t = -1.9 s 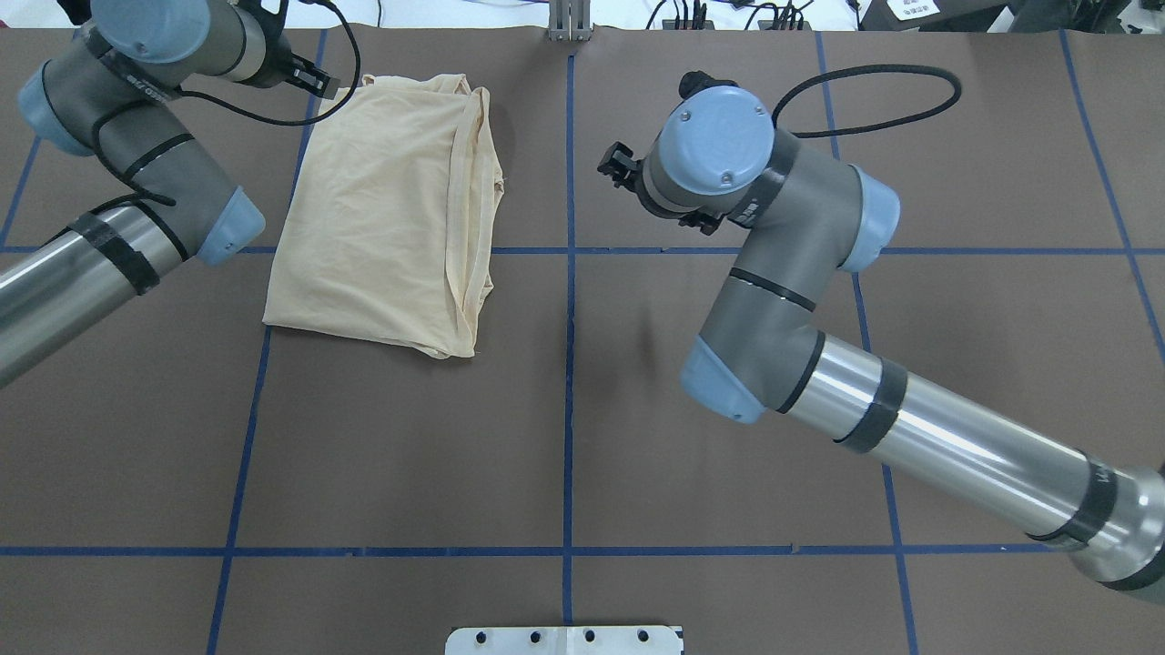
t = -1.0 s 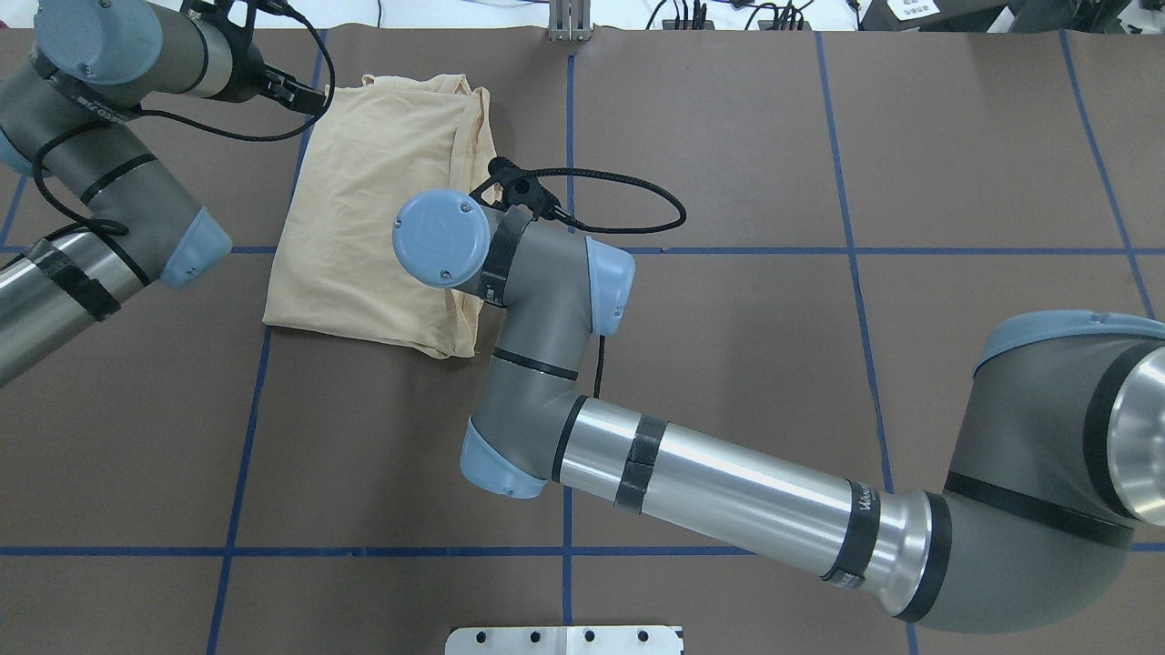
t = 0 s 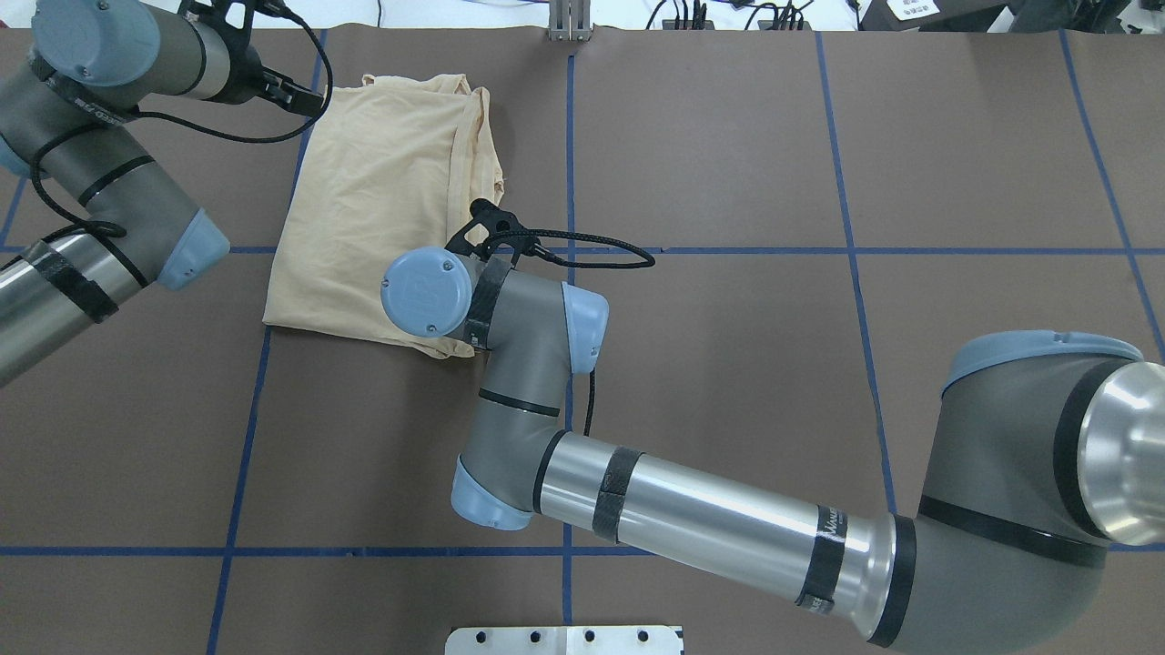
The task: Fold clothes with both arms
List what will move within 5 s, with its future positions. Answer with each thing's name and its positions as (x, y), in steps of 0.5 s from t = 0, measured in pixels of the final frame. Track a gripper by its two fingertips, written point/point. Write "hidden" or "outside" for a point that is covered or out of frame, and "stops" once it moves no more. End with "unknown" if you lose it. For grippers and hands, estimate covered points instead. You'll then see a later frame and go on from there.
cream folded shirt: (386, 218) (392, 222) (441, 257) (514, 317) (537, 337) (537, 337) (537, 337) (537, 337) stops
robot's left gripper: (256, 70)/(315, 103) (254, 72)/(313, 106) (258, 77)/(317, 111) (260, 80)/(318, 113) (262, 83)/(320, 117) (260, 86)/(318, 119) (259, 88)/(316, 121) (257, 91)/(315, 124) (256, 93)/(313, 126) (257, 95)/(314, 128) (285, 122)/(342, 145)
robot's right gripper: (472, 281)/(492, 295) (480, 285)/(481, 285) (573, 324)/(573, 324) (649, 403)/(650, 404) (650, 393)/(674, 405) (604, 384)/(669, 395) (604, 427)/(647, 421) (628, 423)/(628, 423) (666, 425)/(666, 425) (643, 452)/(675, 460) (650, 360)/(720, 380)

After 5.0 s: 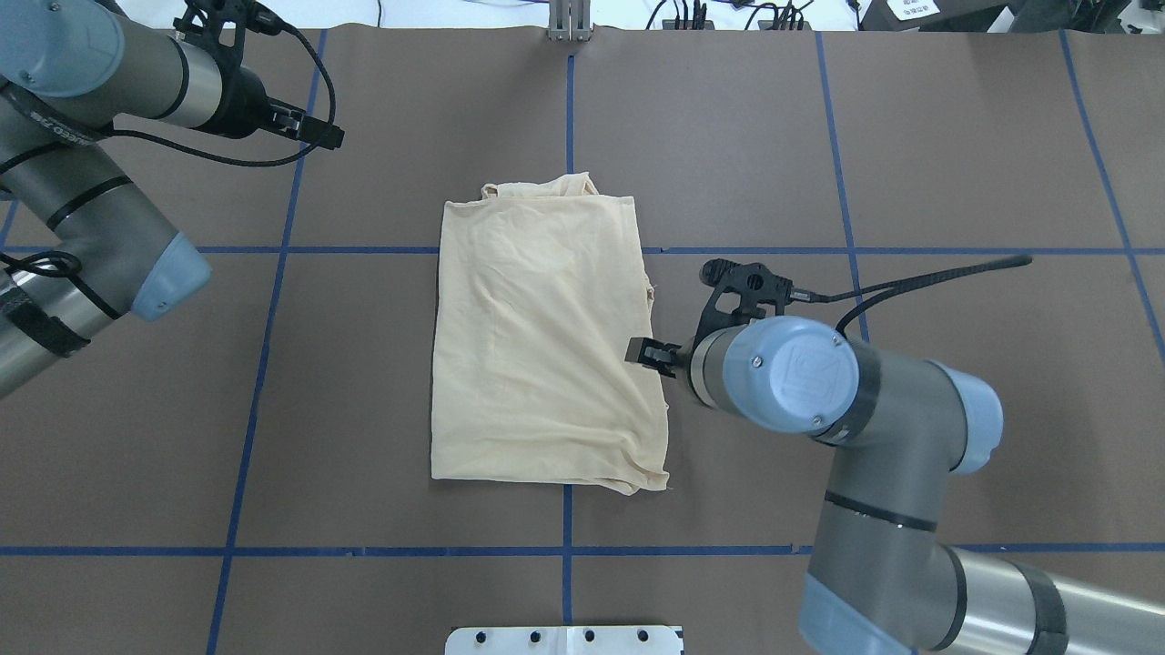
robot's left gripper: (283, 120)/(341, 143) (341, 283)/(402, 294) (399, 423)/(459, 423) (425, 438)/(460, 435) (426, 447)/(459, 445) (428, 461)/(460, 460) (441, 462)/(452, 461) (442, 461)/(443, 461) (428, 464)/(449, 462) (425, 468)/(455, 467) (430, 472)/(456, 470)
robot's right gripper: (648, 362)/(718, 382) (726, 340)/(795, 356) (774, 341)/(841, 356) stops

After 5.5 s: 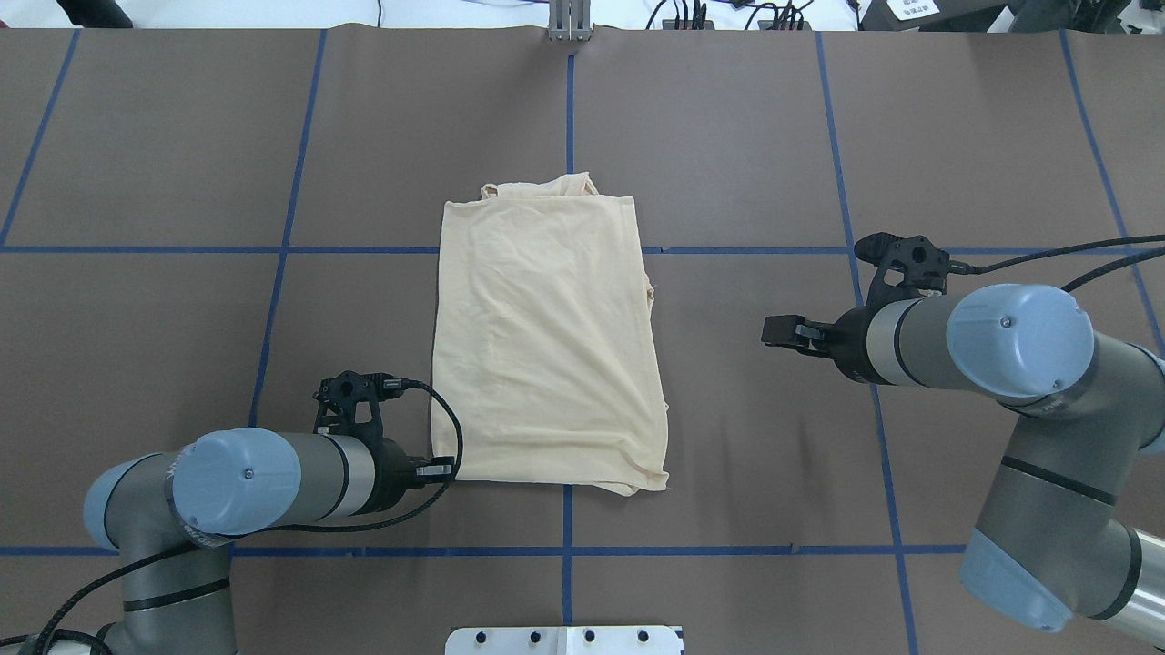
cream folded shirt: (546, 338) (546, 338) (546, 338) (546, 338) (546, 338) (546, 338) (547, 336) (548, 333) (555, 389) (555, 440) (551, 429)
robot's left gripper: (442, 470)/(445, 470) (442, 469)/(443, 469) (441, 468)/(442, 468) (441, 467)/(442, 466) (442, 465)/(443, 465) (442, 465)/(443, 465) (443, 465)/(444, 465) (448, 465)/(449, 465) (445, 502)/(446, 502) (428, 578)/(429, 578) (467, 455)/(468, 455)
robot's right gripper: (769, 338)/(835, 356) (689, 366)/(751, 400) (619, 428)/(670, 471) (603, 456)/(645, 498) (610, 461)/(636, 491) (614, 461)/(633, 483) (617, 466)/(619, 469) (623, 441)/(625, 444) (642, 497)/(644, 500) (674, 542)/(677, 545) (648, 403)/(650, 405)

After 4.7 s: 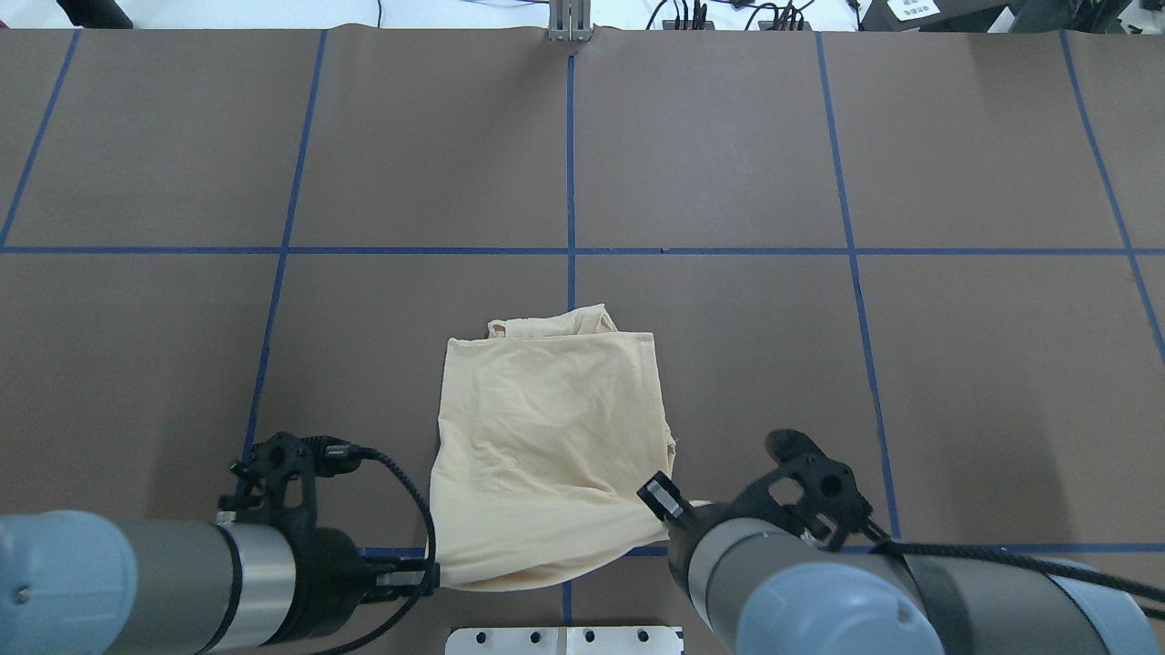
cream folded shirt: (553, 451) (550, 413) (546, 401) stops
robot's left gripper: (446, 548)/(447, 548) (455, 397)/(456, 397) (437, 332)/(438, 332) (444, 325)/(447, 325) (395, 275)/(445, 287) (250, 215)/(316, 247) outside/(43, 190) outside outside outside outside
robot's right gripper: (668, 488)/(671, 491) (638, 367)/(640, 369) (631, 347)/(633, 349) (624, 318)/(629, 322) (642, 238)/(690, 271) (822, 189)/(902, 210) outside outside outside outside outside

